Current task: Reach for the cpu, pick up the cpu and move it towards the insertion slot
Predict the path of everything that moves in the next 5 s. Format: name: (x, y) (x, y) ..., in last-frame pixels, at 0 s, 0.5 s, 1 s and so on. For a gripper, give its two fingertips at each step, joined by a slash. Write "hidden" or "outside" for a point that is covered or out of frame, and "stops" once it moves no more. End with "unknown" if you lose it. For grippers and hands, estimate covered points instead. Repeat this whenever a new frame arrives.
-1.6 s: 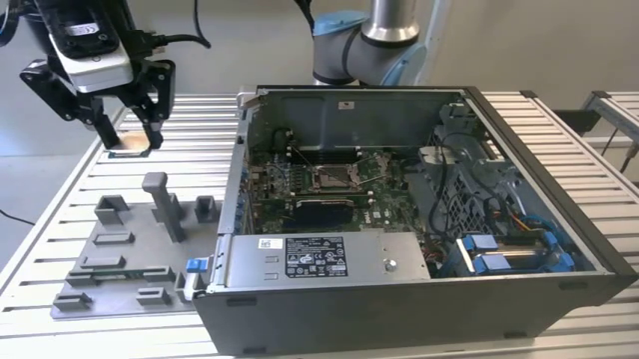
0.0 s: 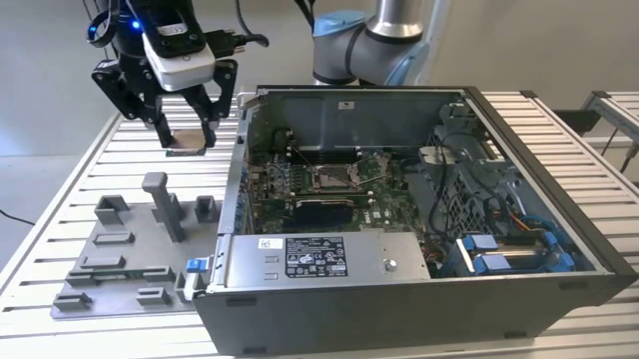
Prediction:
square CPU chip: (187, 142) (206, 141) (225, 141) (244, 141) (260, 140) (278, 139) (300, 139) (318, 138) (334, 137) (351, 137) (365, 136)
gripper: (191, 144)/(191, 144) (209, 144)/(209, 144) (227, 144)/(227, 144) (246, 144)/(246, 144) (264, 144)/(264, 144) (281, 144)/(281, 144) (299, 144)/(299, 144) (316, 144)/(316, 144) (334, 144)/(334, 144) (351, 144)/(351, 144) (368, 144)/(368, 144)

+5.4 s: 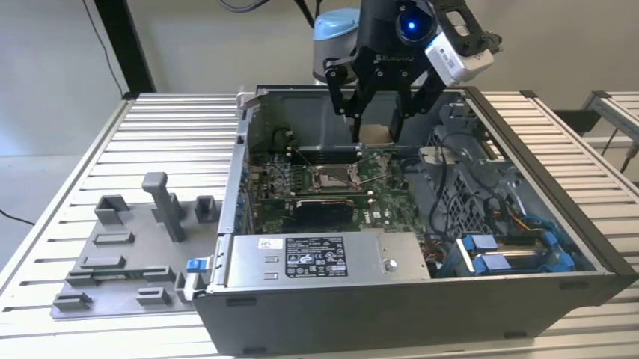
square CPU chip: (375, 136) (375, 135) (371, 130) (366, 126) (359, 121) (352, 117) (348, 112) (345, 107) (343, 105) stops
gripper: (372, 144)/(372, 144) (372, 143)/(372, 143) (370, 138)/(370, 138) (363, 132)/(363, 132) (357, 127)/(357, 127) (350, 122)/(350, 122) (347, 117)/(347, 117) (344, 112)/(344, 112) (341, 108)/(341, 108) (339, 105)/(339, 105) (338, 104)/(338, 104)

